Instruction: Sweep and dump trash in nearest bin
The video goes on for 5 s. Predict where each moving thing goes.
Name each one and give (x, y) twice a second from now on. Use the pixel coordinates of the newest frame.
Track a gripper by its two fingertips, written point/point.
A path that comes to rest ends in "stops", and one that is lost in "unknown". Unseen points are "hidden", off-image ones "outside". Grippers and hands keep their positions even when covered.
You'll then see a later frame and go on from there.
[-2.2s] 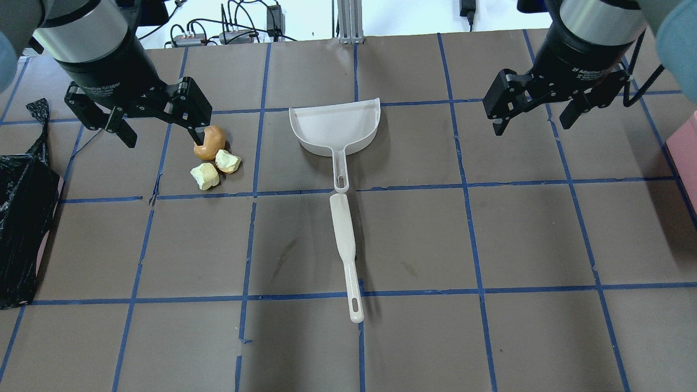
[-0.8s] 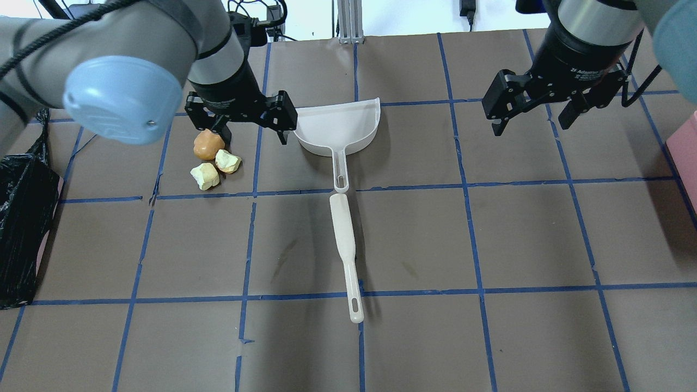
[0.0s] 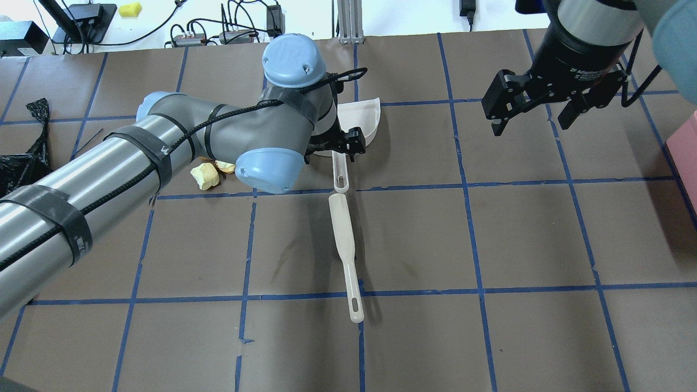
white dustpan: (337, 132) (337, 132) (337, 131) (340, 118) (343, 105) (323, 93) (285, 87) (237, 98) (189, 109) (148, 128) (123, 145)
robot's left gripper: (312, 156)/(353, 154) (323, 174)/(362, 171) (329, 177)/(359, 176) (339, 178)/(352, 177) (342, 160)/(356, 160) (309, 134)/(323, 135) (249, 124)/(262, 128) (182, 124)/(193, 131) (116, 132)/(122, 142) (61, 147)/(65, 158) (44, 159)/(45, 170)
robot's right gripper: (498, 130)/(559, 124) (496, 130)/(558, 124) (496, 130)/(557, 124) (496, 130)/(557, 124) (496, 130)/(557, 124) (496, 130)/(557, 124) (496, 130)/(557, 124) (496, 130)/(557, 124) (493, 130)/(555, 125) (487, 135)/(548, 129) (485, 135)/(544, 129)

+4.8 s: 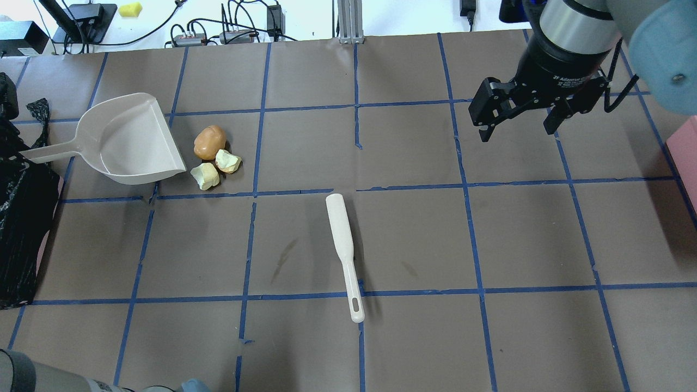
white dustpan: (124, 140) (119, 154) (120, 159) (128, 162) (134, 166) (143, 169) (152, 170) (159, 170) (162, 170) stops
robot's left gripper: (44, 155)/(46, 166) (47, 165)/(47, 176) (43, 174)/(45, 184) (54, 172)/(55, 182) (62, 174)/(62, 185) (69, 172)/(68, 183) (83, 171)/(82, 182) (89, 169)/(87, 181) (93, 167)/(91, 179) stops

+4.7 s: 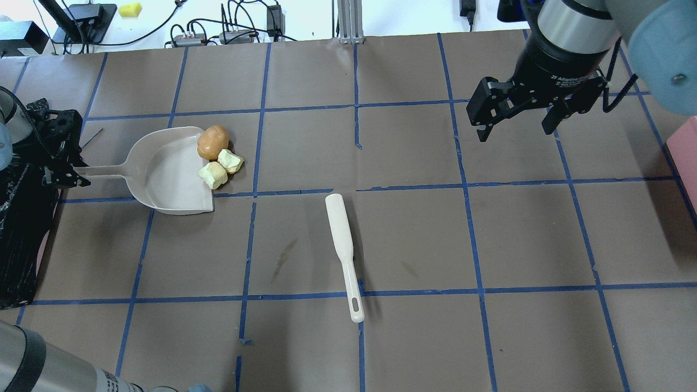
robot's right gripper: (483, 135)/(543, 129) (483, 136)/(543, 130) (483, 136)/(543, 130) (483, 136)/(543, 129) (481, 140)/(541, 133) (399, 197)/(456, 190) (340, 270)/(392, 262) (334, 295)/(378, 287) (338, 298)/(373, 291) (352, 296)/(365, 293) (353, 293)/(365, 291)

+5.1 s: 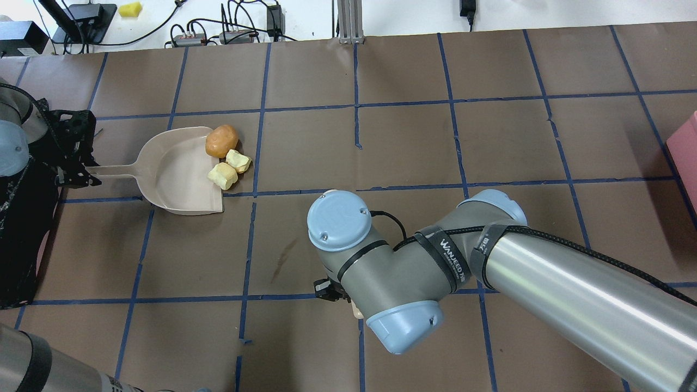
white hand brush: (345, 248) (338, 227) (323, 194) (291, 170) (262, 151) (243, 155) (224, 160) (197, 170) (173, 184) (180, 177) (195, 158)
robot's right gripper: (353, 293)/(365, 290) (345, 272)/(358, 270) (322, 239)/(335, 242) (279, 206)/(290, 210) (260, 193)/(271, 198) (243, 187)/(253, 190) (233, 201)/(244, 201) (212, 222)/(223, 218) (183, 236)/(195, 232) (203, 233)/(215, 228) (216, 217)/(228, 213)

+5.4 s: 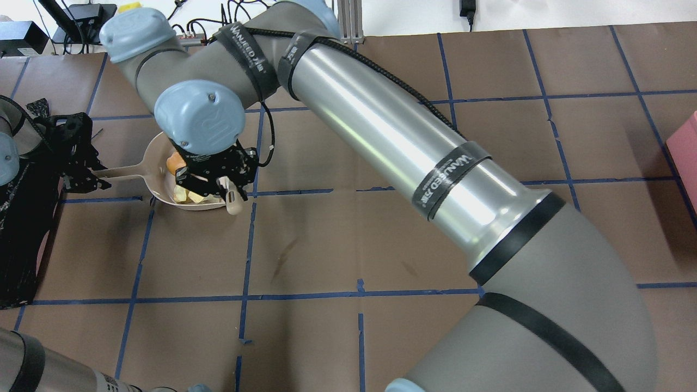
white dustpan: (186, 168) (151, 142) (97, 127) (30, 144) (3, 160) hidden hidden hidden hidden hidden hidden
white hand brush: (211, 142) (320, 142) (423, 159) (474, 195) (484, 207) (484, 208) (483, 209) (482, 210) (479, 211) stops
round brown bun: (182, 160) (149, 139) (91, 131) hidden hidden hidden hidden hidden (0, 207) (0, 213) (0, 213)
pale yellow bread chunk: (184, 193) (160, 167) (111, 151) (35, 160) (1, 169) hidden hidden hidden hidden hidden hidden
pale yellow bread chunk: (200, 194) (176, 164) (127, 145) (46, 155) (8, 167) hidden hidden hidden hidden hidden hidden
robot's left gripper: (116, 171)/(116, 183) (100, 166)/(101, 177) (44, 170)/(48, 180) outside outside outside outside outside outside outside outside
robot's right gripper: (234, 200)/(247, 196) (312, 187)/(326, 185) (428, 212)/(443, 212) (481, 253)/(496, 254) (489, 258)/(503, 258) (489, 259)/(504, 258) (488, 259)/(503, 259) (488, 259)/(502, 258) (484, 259)/(498, 259) (479, 255)/(492, 254) (478, 257)/(491, 257)

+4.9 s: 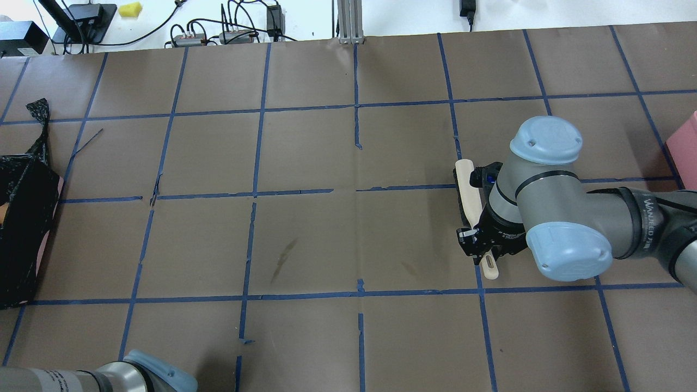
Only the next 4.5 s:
robot's right gripper: (478, 257)/(491, 257) (478, 259)/(491, 259) (470, 259)/(500, 258) (465, 250)/(508, 250) (472, 199)/(519, 199) (485, 135)/(541, 133) (493, 113)/(554, 110) stops

